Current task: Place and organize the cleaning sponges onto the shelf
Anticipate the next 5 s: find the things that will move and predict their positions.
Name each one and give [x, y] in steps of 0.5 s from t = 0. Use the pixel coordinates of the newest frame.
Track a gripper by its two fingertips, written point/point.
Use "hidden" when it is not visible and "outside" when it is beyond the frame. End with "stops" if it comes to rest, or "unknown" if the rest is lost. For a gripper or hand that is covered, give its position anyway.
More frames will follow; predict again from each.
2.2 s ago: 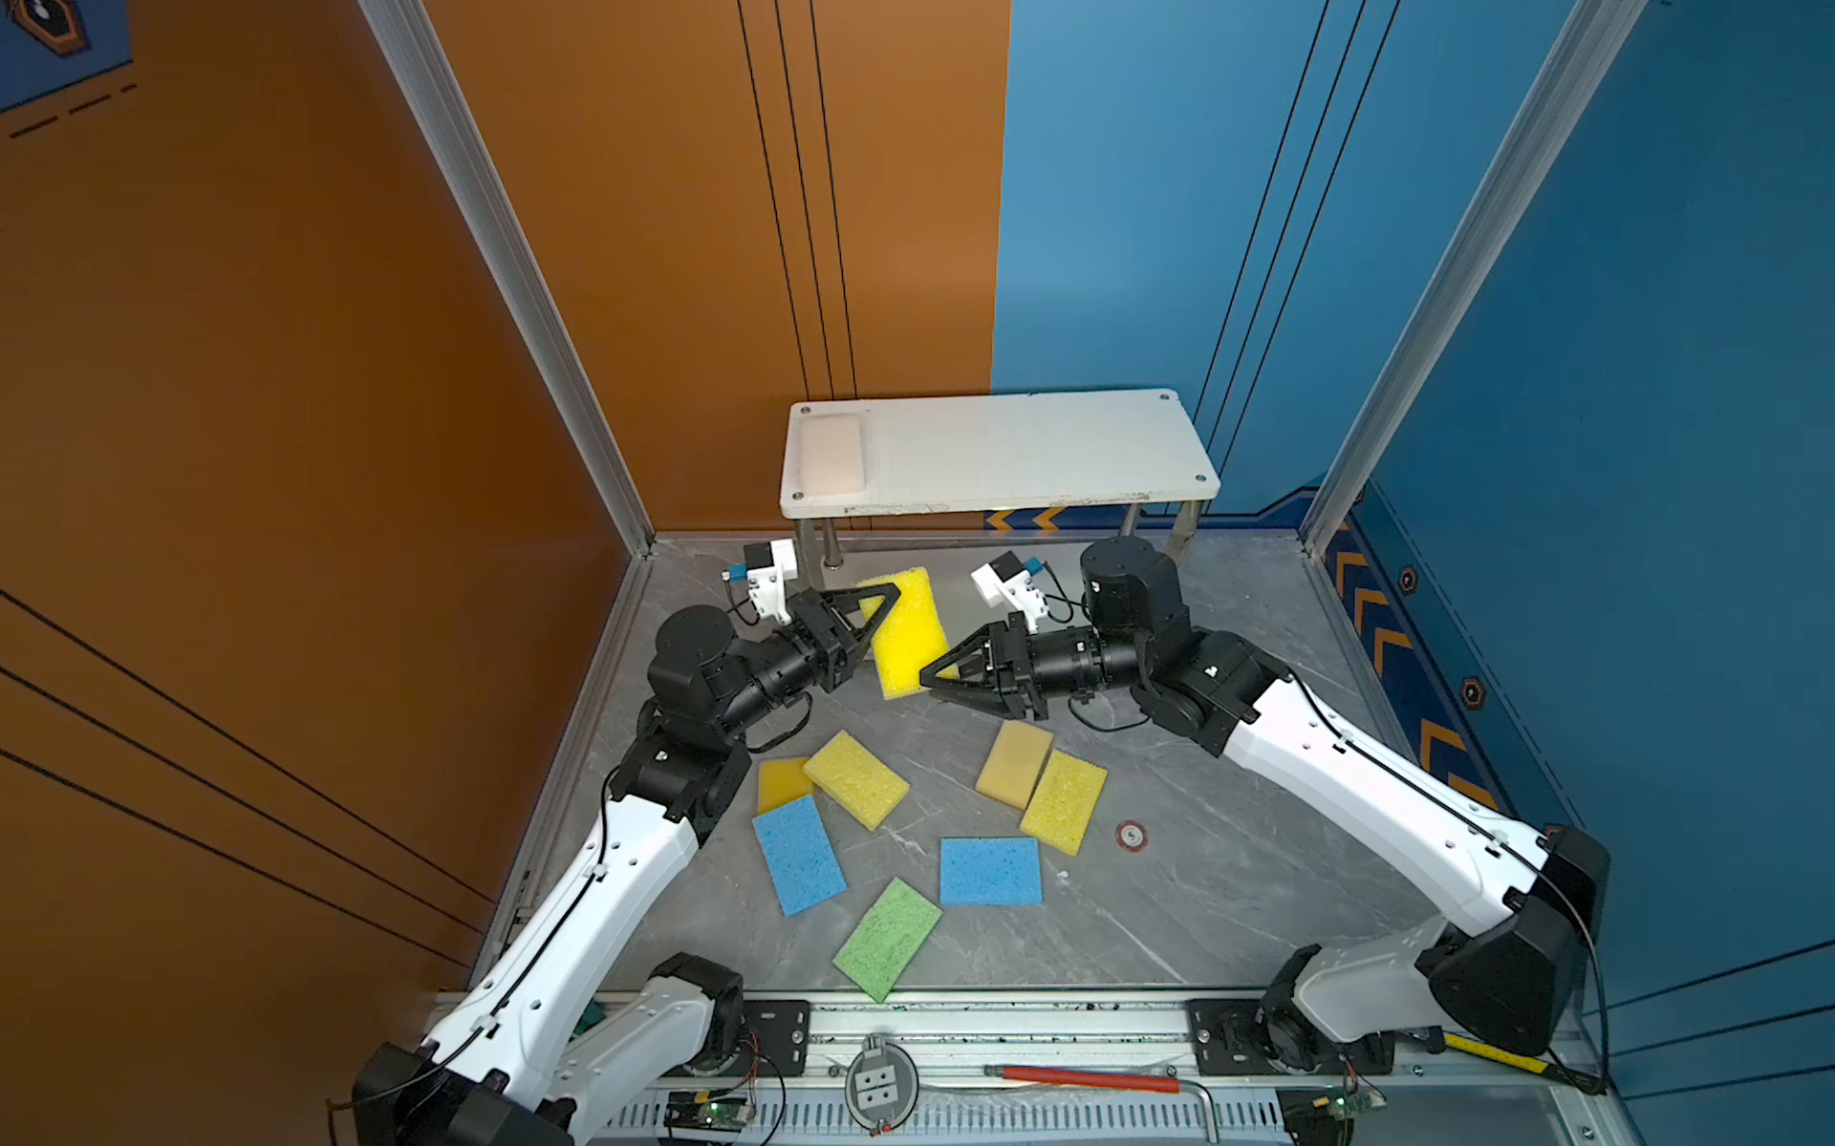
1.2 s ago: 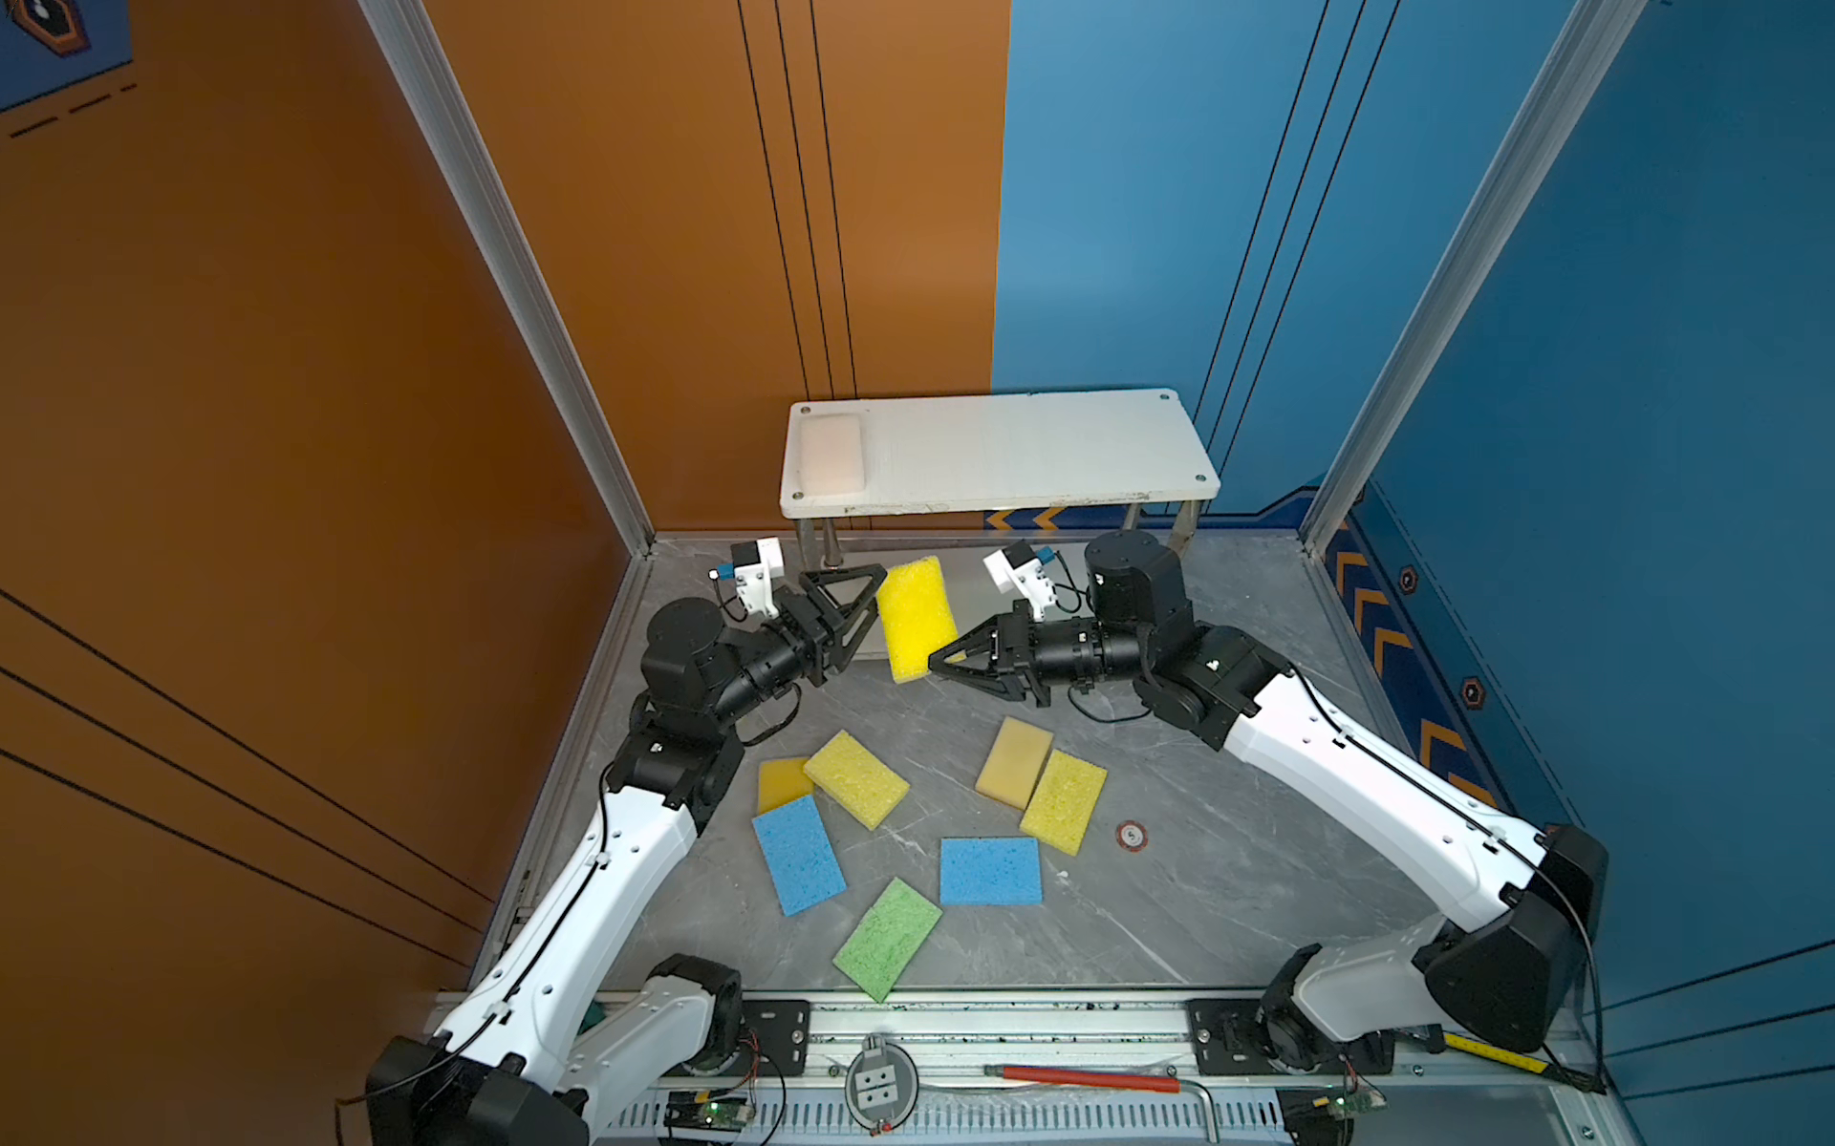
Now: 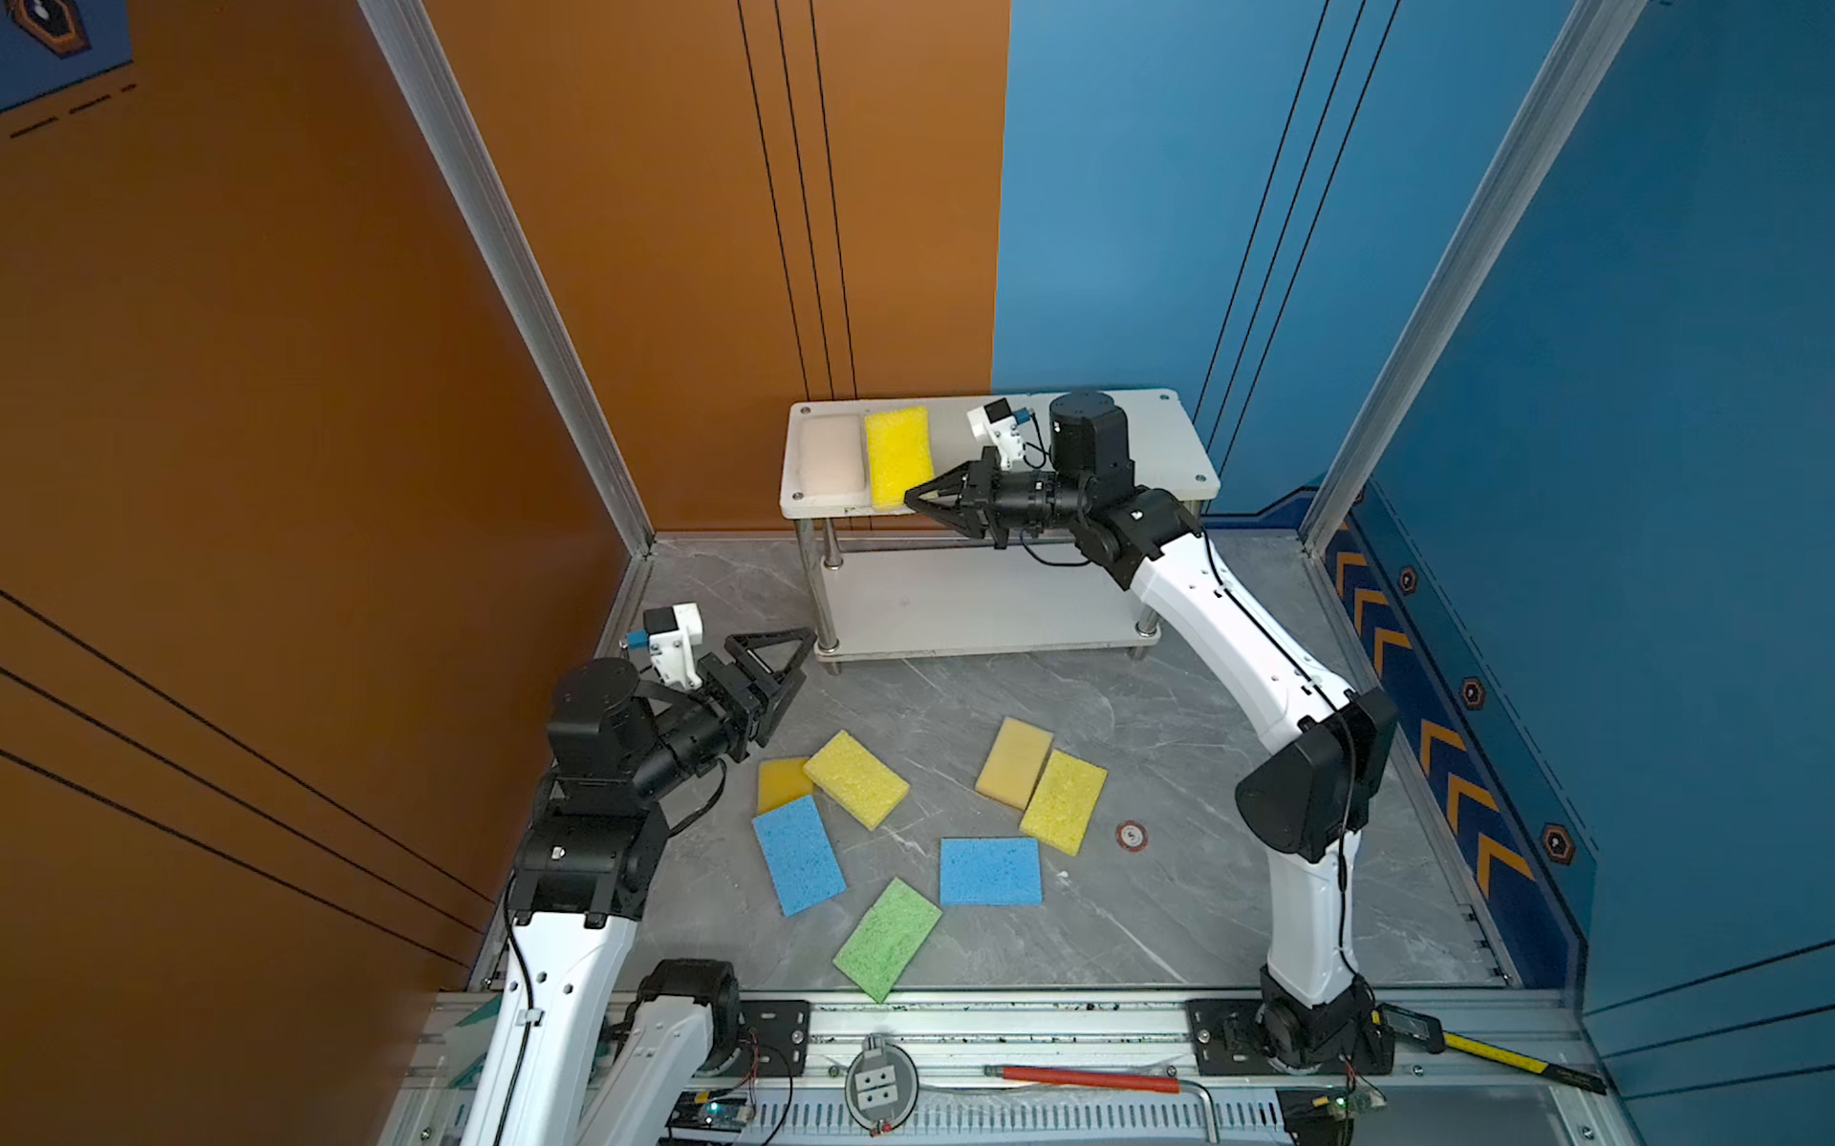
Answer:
robot's left gripper: [800, 671]/[811, 634] [786, 672]/[795, 632] [784, 671]/[793, 630] [777, 671]/[784, 631] [775, 671]/[781, 631] [774, 671]/[780, 631] [774, 671]/[780, 631] [773, 675]/[777, 639] stops
robot's right gripper: [908, 497]/[909, 499] [909, 481]/[910, 483] [907, 478]/[911, 488] [904, 478]/[913, 497] [906, 472]/[922, 506] [908, 485]/[928, 523] [937, 521]/[952, 544] [898, 563]/[899, 564] [906, 552]/[907, 552] [914, 528]/[915, 529] [915, 521]/[916, 521]

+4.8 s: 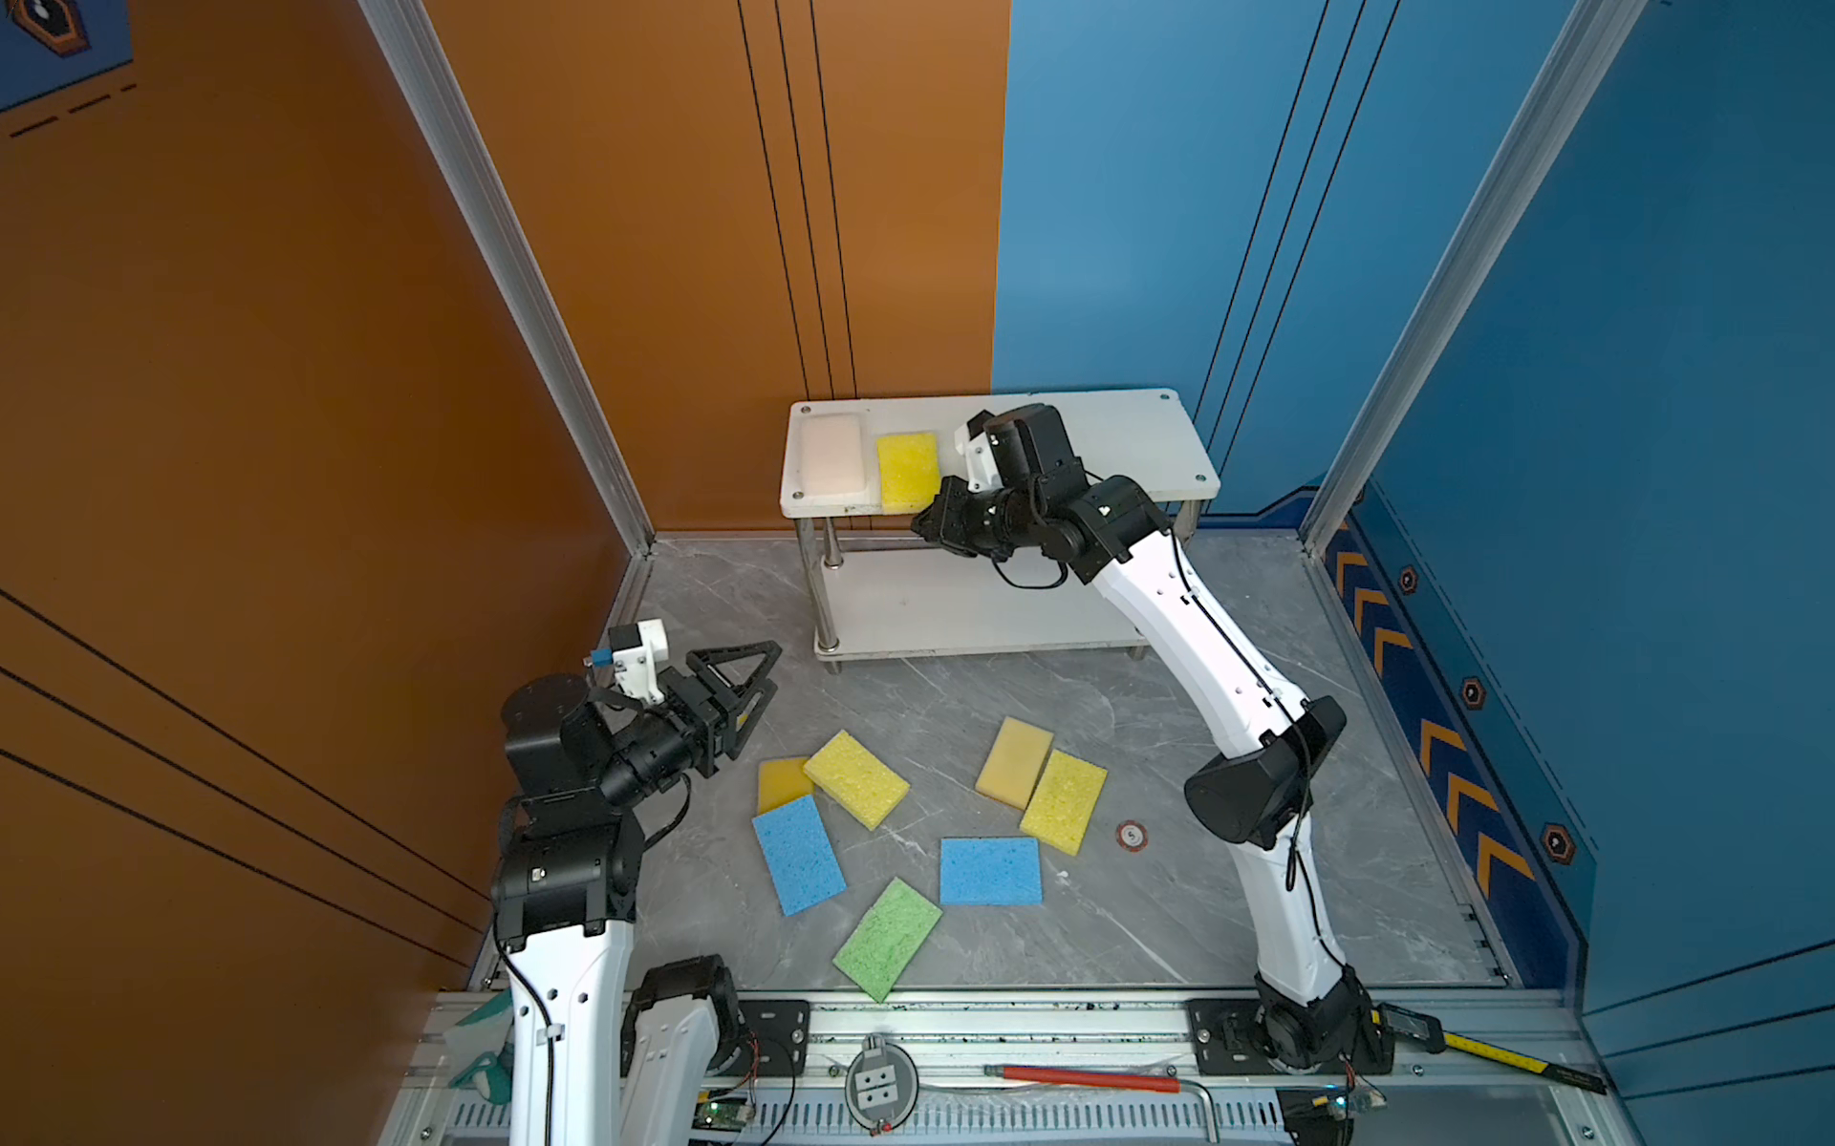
light yellow porous sponge: [1064, 802] [1064, 802] [1064, 802] [1064, 802] [1064, 802] [1064, 802] [1064, 802] [1064, 802] [1073, 775] [1052, 720] [978, 733]
robot's left gripper: [772, 682]/[776, 647] [770, 681]/[774, 646] [770, 682]/[774, 646] [770, 681]/[775, 645] [881, 749]/[908, 717] [893, 774]/[928, 739] [873, 767]/[904, 729] [863, 762]/[891, 722] [857, 761]/[884, 719] [875, 754]/[906, 705] [917, 728]/[946, 690]
robot's right gripper: [915, 524]/[916, 524] [913, 515]/[915, 516] [911, 514]/[912, 515] [938, 574]/[939, 574] [1077, 775]/[1112, 789] [1073, 814]/[1108, 828] [1061, 815]/[1092, 828] [1067, 821]/[1084, 829] [1088, 807]/[1090, 808] [1081, 739]/[1082, 740] [992, 749]/[993, 749]

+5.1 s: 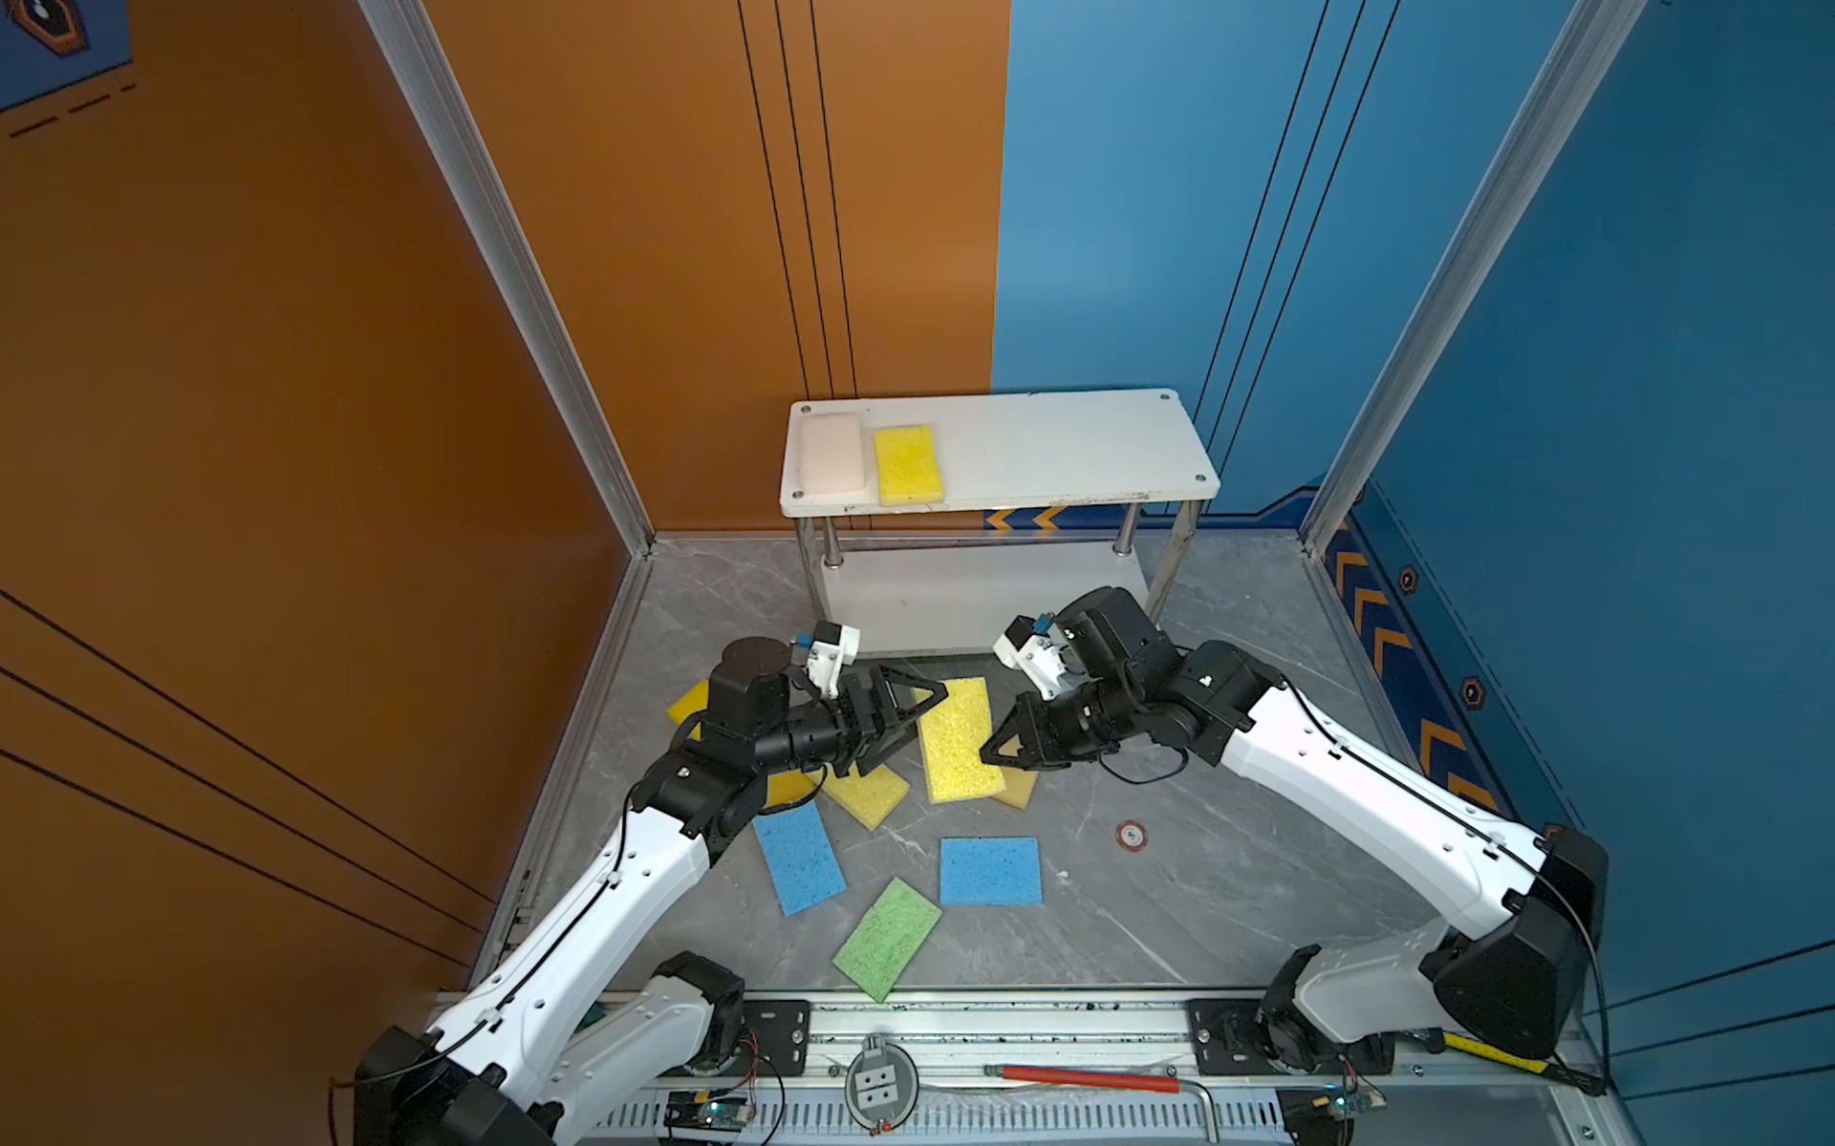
light yellow porous sponge: [960, 739] [949, 732] [940, 686] [948, 648] [952, 629] [957, 627] [963, 630] [975, 625] [1058, 516] [1052, 453] [1006, 435]
robot's left gripper: [920, 726]/[945, 692] [928, 711]/[931, 706] [917, 664]/[918, 660] [926, 616]/[926, 611] [926, 609]/[927, 605] [931, 618]/[934, 598] [929, 631]/[935, 584] [904, 643]/[912, 597] [846, 701]/[868, 653] [833, 729]/[859, 680] [828, 739]/[854, 689]
robot's right gripper: [984, 756]/[985, 756] [974, 752]/[977, 752] [978, 704]/[1002, 713] [980, 658]/[994, 673] [987, 648]/[993, 655] [992, 648]/[994, 652] [998, 650]/[1000, 653] [1010, 648]/[1012, 651] [1085, 549]/[1088, 553] [1075, 481]/[1078, 486] [1030, 459]/[1033, 463]

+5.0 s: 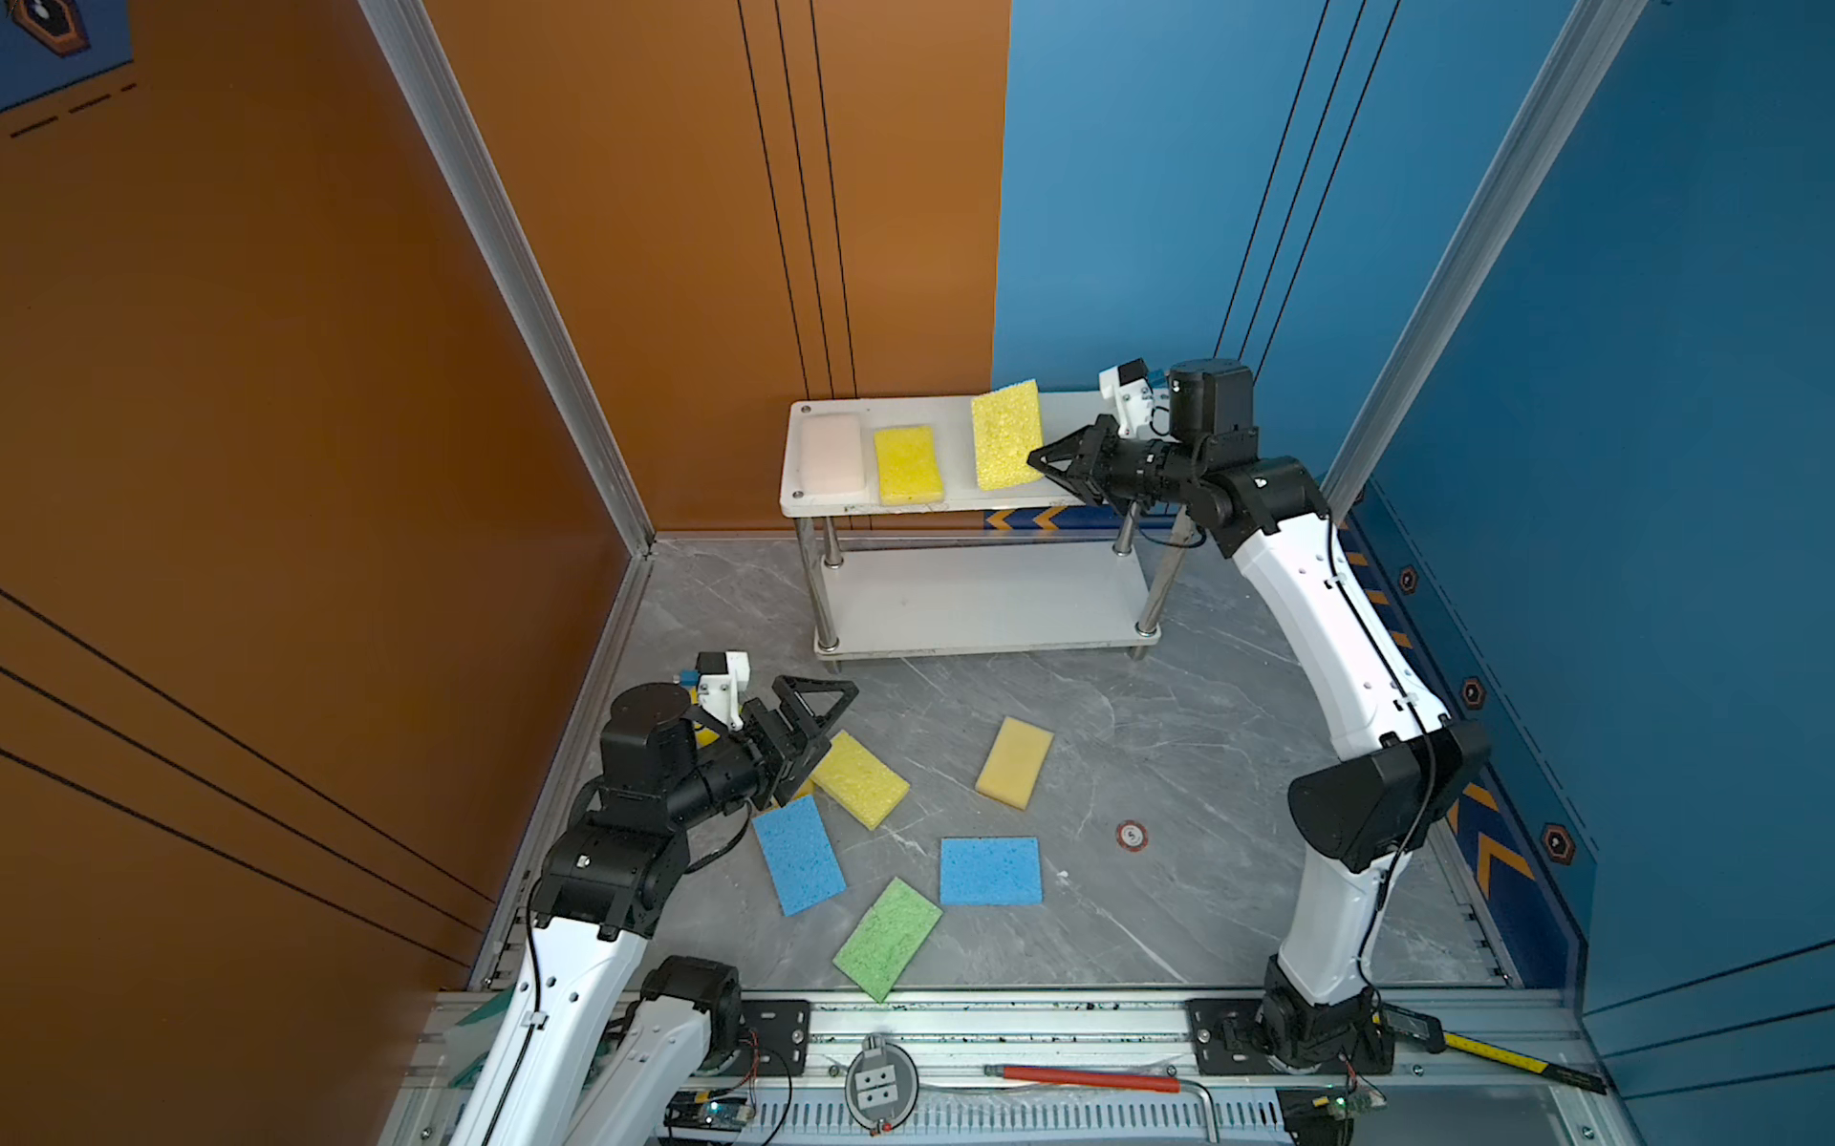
robot's left gripper: [828, 739]/[854, 689] [819, 737]/[842, 685] [811, 735]/[832, 682] [806, 733]/[826, 679] [801, 732]/[819, 677] [799, 731]/[815, 677] [801, 731]/[819, 675] [838, 745]/[868, 696] [841, 770]/[875, 721] [839, 791]/[871, 739] [837, 793]/[869, 740]
robot's right gripper: [1030, 459]/[1033, 463] [1002, 462]/[1006, 466] [996, 458]/[1009, 472] [984, 461]/[1010, 482] [980, 473]/[1021, 484] [985, 472]/[1034, 482] [1018, 470]/[1068, 481] [1076, 649]/[1127, 660] [1083, 761]/[1136, 782] [1060, 781]/[1107, 804] [1019, 790]/[1060, 807]

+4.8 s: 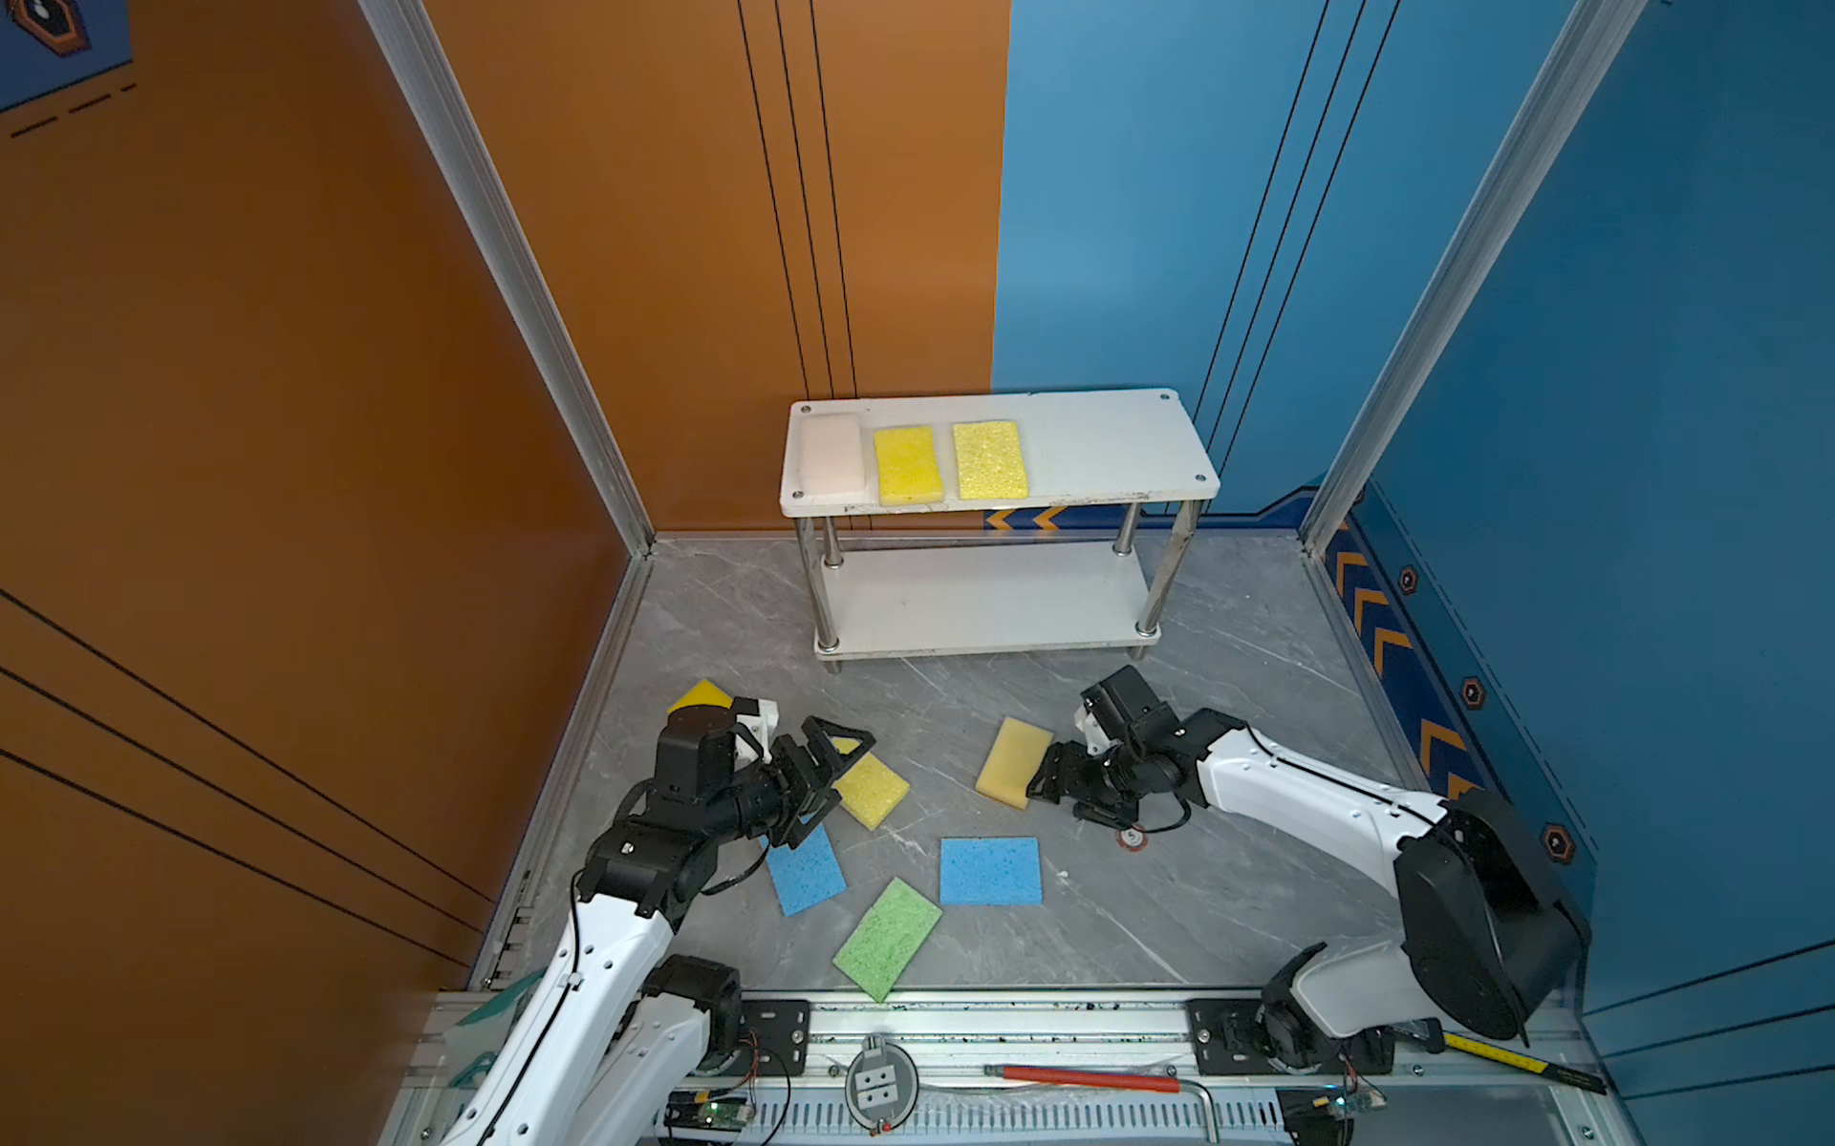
pale orange-yellow sponge: [1015, 762] [1015, 762] [1015, 762] [1012, 762] [1005, 760] [1001, 759] [1006, 753] [1011, 746] [991, 731] [964, 713] [935, 711]
robot's left gripper: [840, 792]/[872, 739] [828, 796]/[858, 742] [825, 799]/[854, 743] [820, 802]/[848, 744] [818, 801]/[844, 743] [816, 803]/[840, 745] [815, 803]/[839, 744] [815, 803]/[840, 744] [837, 788]/[866, 734] [878, 763]/[910, 716] [884, 735]/[910, 690]
robot's right gripper: [1029, 793]/[1074, 812] [1009, 778]/[1046, 794] [1007, 777]/[1044, 792] [1003, 775]/[1038, 790] [998, 773]/[1032, 787] [992, 775]/[1023, 787] [998, 777]/[1019, 785] [1018, 770]/[1026, 774] [1018, 741]/[1027, 743] [980, 735]/[989, 736] [956, 732]/[964, 732]

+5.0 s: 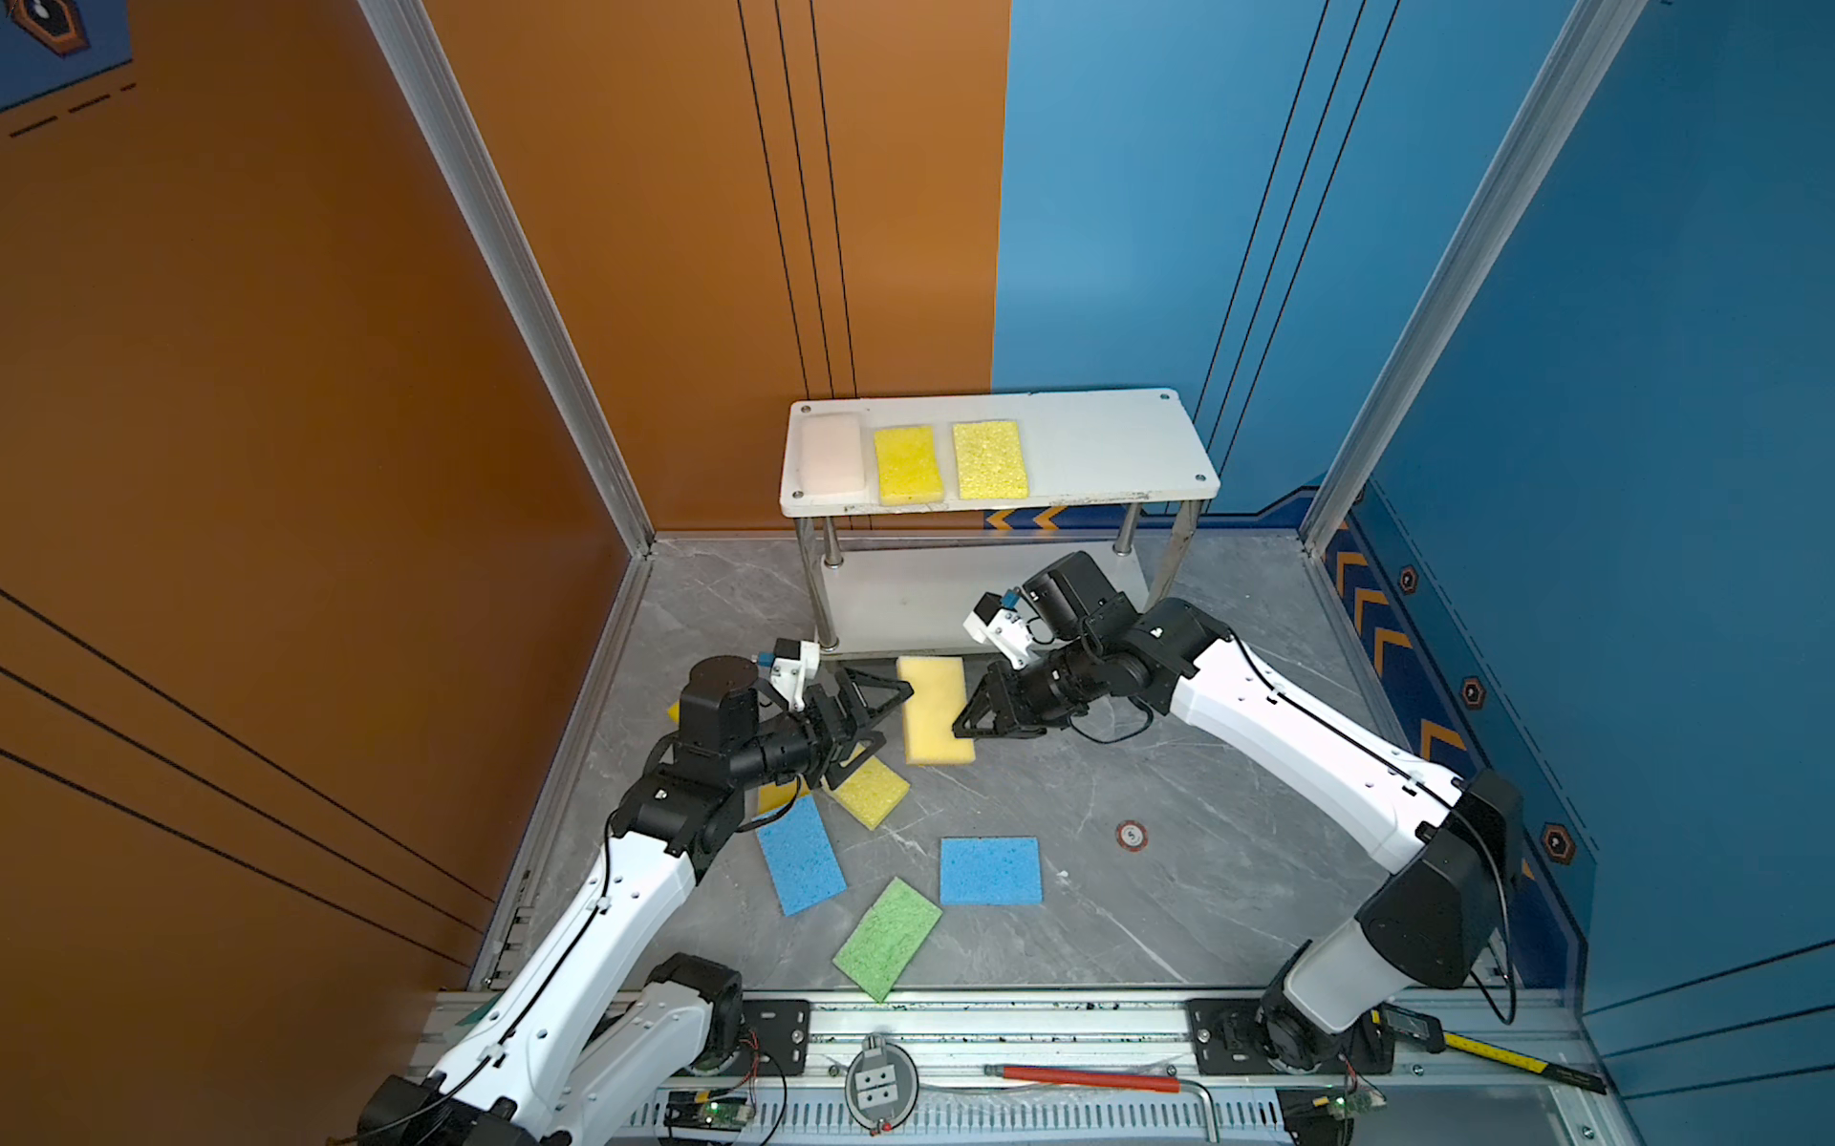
pale orange-yellow sponge: [935, 711] [922, 726] [920, 733] [923, 685] [919, 646] [917, 639] [919, 639] [923, 636] [957, 579] [1016, 503] [1082, 439]
robot's left gripper: [884, 735]/[910, 690] [891, 722]/[910, 688] [903, 711]/[908, 701] [904, 666]/[907, 656] [900, 623]/[899, 612] [899, 620]/[898, 609] [898, 620]/[897, 609] [896, 624]/[893, 601] [877, 648]/[880, 613] [852, 678]/[870, 641] [839, 712]/[864, 674]
robot's right gripper: [956, 732]/[964, 732] [940, 751]/[948, 751] [935, 753]/[953, 753] [959, 691]/[995, 703] [943, 664]/[971, 684] [935, 659]/[954, 676] [937, 659]/[948, 670] [942, 655]/[951, 663] [976, 606]/[983, 615] [1032, 531]/[1042, 536] [1102, 465]/[1113, 471]

